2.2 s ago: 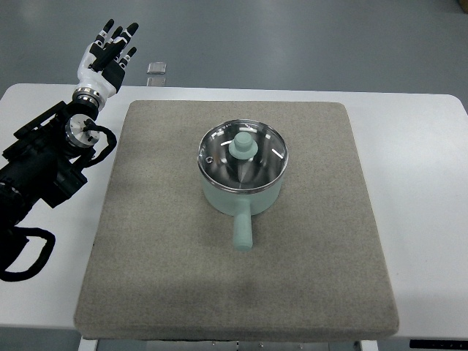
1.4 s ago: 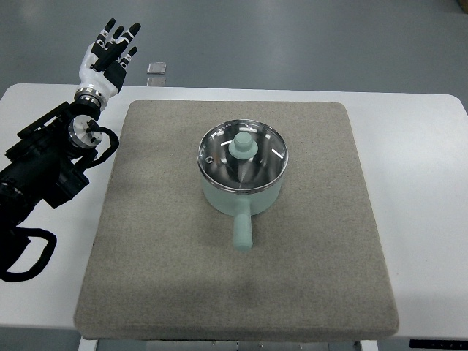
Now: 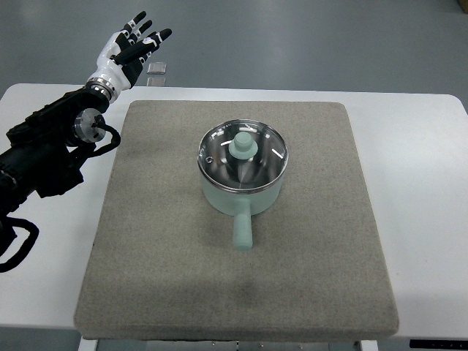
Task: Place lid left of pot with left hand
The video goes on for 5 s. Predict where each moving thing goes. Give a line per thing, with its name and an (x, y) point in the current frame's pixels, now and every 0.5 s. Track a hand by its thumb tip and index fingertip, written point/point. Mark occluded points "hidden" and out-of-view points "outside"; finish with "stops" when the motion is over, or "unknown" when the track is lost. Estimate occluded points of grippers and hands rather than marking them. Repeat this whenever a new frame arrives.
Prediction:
white and black robot hand: (170, 31)/(144, 12) (194, 55)/(195, 23) (219, 78)/(247, 34) (243, 102)/(297, 45) (213, 126)/(278, 95) (210, 137)/(277, 114) (212, 145)/(279, 124) (212, 152)/(279, 136) (210, 157)/(276, 144) (208, 160)/(271, 148) (211, 153)/(275, 142)

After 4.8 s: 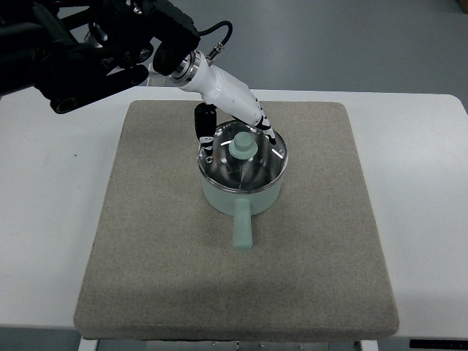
glass lid with mint green knob: (243, 155) (243, 155) (243, 155) (243, 155) (243, 155) (244, 155) (245, 156) (246, 151) (249, 147) (211, 118) (172, 98)
white and black robot hand: (210, 155)/(274, 143) (212, 151)/(276, 139) (217, 154)/(281, 143) (220, 152)/(275, 144) (228, 151)/(269, 145) (231, 149)/(260, 146) (232, 150)/(260, 146) (238, 143)/(260, 140) (242, 137)/(263, 134) (202, 109)/(222, 104) (164, 90)/(183, 82)

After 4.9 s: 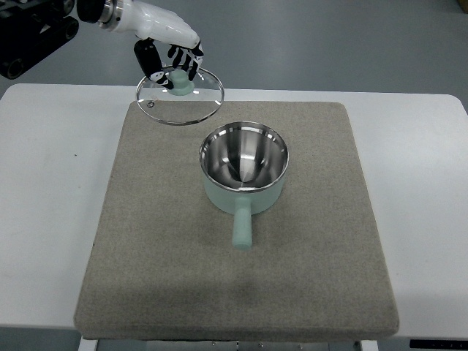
glass lid with mint green knob: (180, 95) (144, 109) (140, 131) (141, 143) (145, 142) (150, 146) (155, 150) (160, 149) stops
white and black robot hand: (171, 87)/(190, 79) (136, 101)/(153, 92) (132, 123)/(150, 116) (133, 136)/(152, 129) (137, 136)/(154, 128) (141, 141)/(157, 133) (145, 145)/(164, 133) (144, 145)/(179, 122) (149, 105)/(173, 65) (147, 63)/(148, 20) (132, 36)/(107, 9)

